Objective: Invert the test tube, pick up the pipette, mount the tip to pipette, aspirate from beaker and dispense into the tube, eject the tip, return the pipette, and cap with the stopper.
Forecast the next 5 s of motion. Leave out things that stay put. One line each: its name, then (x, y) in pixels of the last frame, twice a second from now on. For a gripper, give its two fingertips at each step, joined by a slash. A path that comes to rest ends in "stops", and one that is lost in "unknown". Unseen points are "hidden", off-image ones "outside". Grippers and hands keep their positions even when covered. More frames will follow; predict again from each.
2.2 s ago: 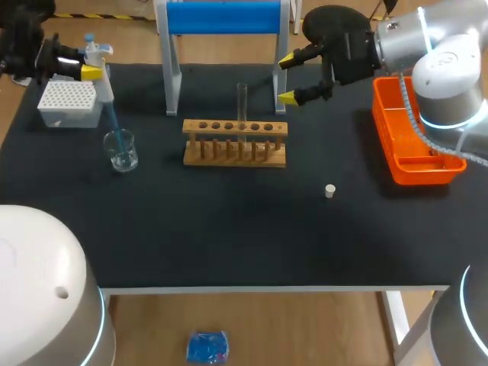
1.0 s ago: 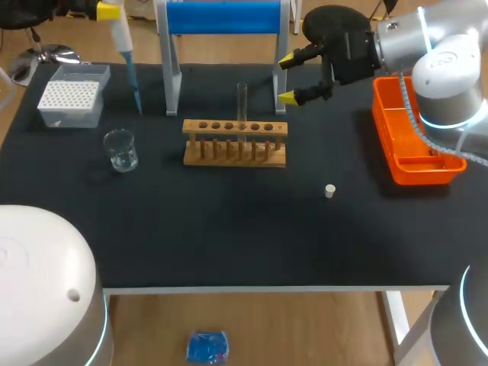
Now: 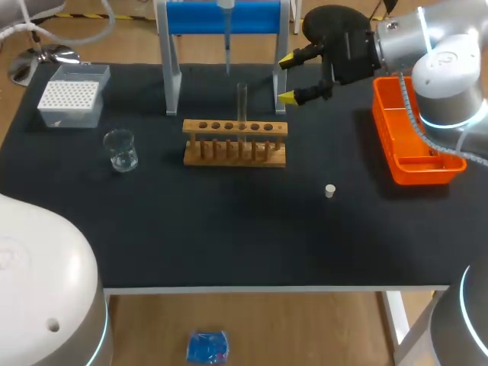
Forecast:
white pipette with blue tip: (225, 1) (230, 1) (235, 1) (237, 1) (239, 1) (240, 2) (240, 4) (239, 8) stops

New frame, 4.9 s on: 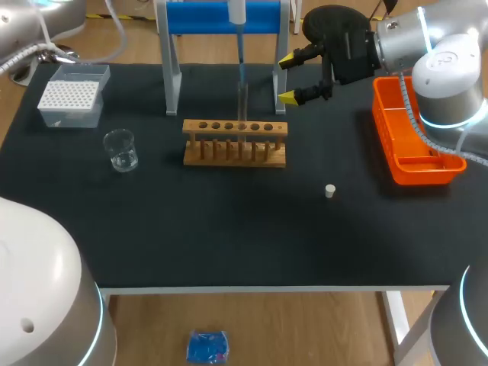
white pipette with blue tip: (236, 7) (236, 10) (236, 13) (237, 16) (236, 20) (236, 24) (237, 27) (237, 31) stops
robot's left gripper: outside outside outside outside outside outside/(240, 2) outside/(241, 5) (245, 5)/(240, 10) stops

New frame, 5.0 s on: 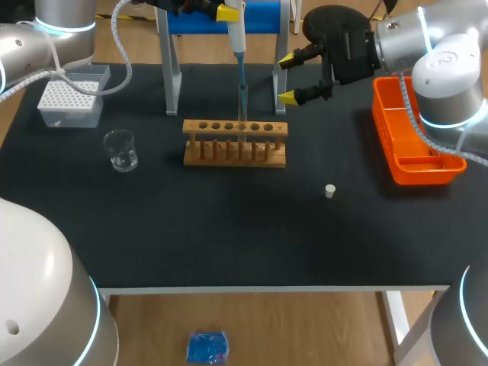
robot's right gripper: (277, 98)/(277, 69) (289, 51)/(289, 16) outside outside outside outside outside outside outside outside outside

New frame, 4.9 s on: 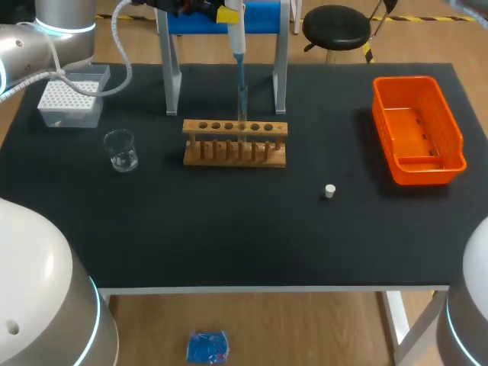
robot's right gripper: outside outside outside outside outside (305, 10)/outside (319, 83)/(313, 47) (323, 105)/(315, 69) (319, 119)/(314, 85) (316, 143)/(315, 108) (319, 154)/(318, 118)

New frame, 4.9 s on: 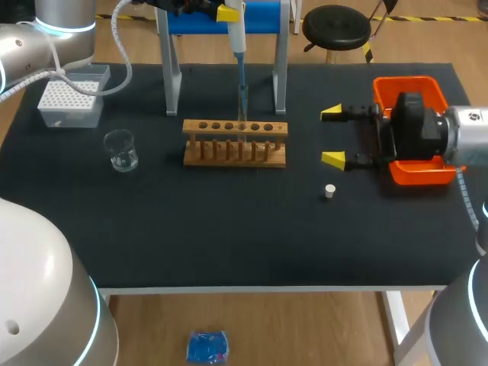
white pipette with blue tip: (236, 35) (236, 35) (236, 35) (236, 35) (236, 35) (237, 34) (238, 31) (240, 27) (242, 22) (243, 20) (244, 15)
robot's left gripper: (244, 8)/(240, 13) (244, 8)/(240, 13) (244, 8)/(240, 13) (244, 8)/(240, 13) (244, 8)/(240, 13) (244, 8)/(240, 13) (246, 4)/(242, 10) outside/(245, 5) outside outside outside
robot's right gripper: (319, 154)/(318, 118) (320, 152)/(319, 117) (311, 132)/(314, 103) (296, 130)/(301, 103) (290, 124)/(295, 97) stops

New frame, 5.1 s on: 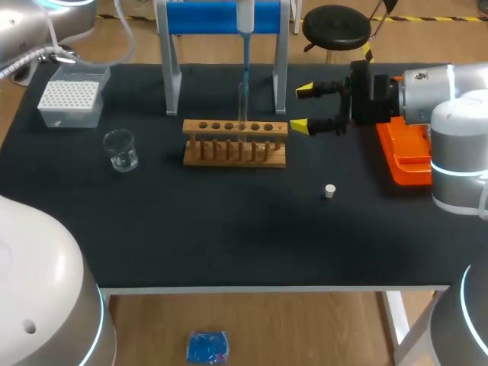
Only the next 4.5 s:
white pipette with blue tip: (245, 14) (245, 10) (246, 6) (226, 11) (217, 29) (224, 64) (230, 93) (235, 102) (243, 113) (248, 119)
robot's left gripper: outside outside outside outside (217, 3)/(211, 10) (225, 44)/(221, 51) (236, 63)/(234, 71) (236, 67)/(235, 75) (250, 86)/(252, 94) (252, 91)/(255, 99)

